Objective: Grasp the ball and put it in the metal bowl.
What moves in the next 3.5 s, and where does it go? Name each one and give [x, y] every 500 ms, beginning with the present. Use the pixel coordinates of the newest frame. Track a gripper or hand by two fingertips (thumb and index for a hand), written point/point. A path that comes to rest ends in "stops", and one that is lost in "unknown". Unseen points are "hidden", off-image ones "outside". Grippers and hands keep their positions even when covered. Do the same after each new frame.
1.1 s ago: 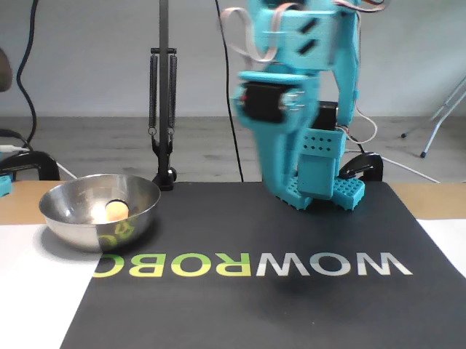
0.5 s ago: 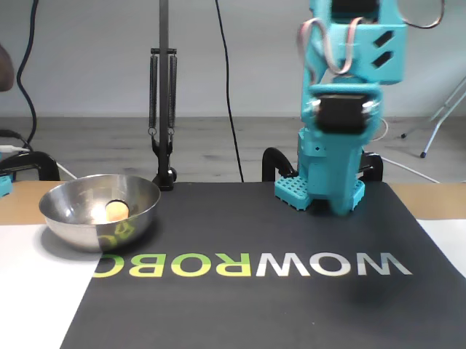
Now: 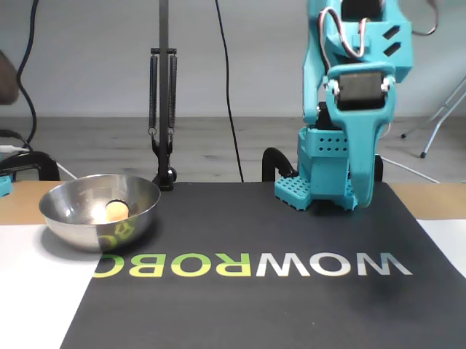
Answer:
human hand: outside outside [2, 74]/[6, 67] [2, 83]/[7, 75] [2, 81]/[8, 74] [6, 100]/[16, 97] [22, 179]/[32, 178] [20, 179]/[31, 178]
gripper: [363, 204]/[363, 204] [374, 192]/[374, 192] [369, 194]/[369, 194] [365, 210]/[365, 210] [355, 226]/[355, 226] stops

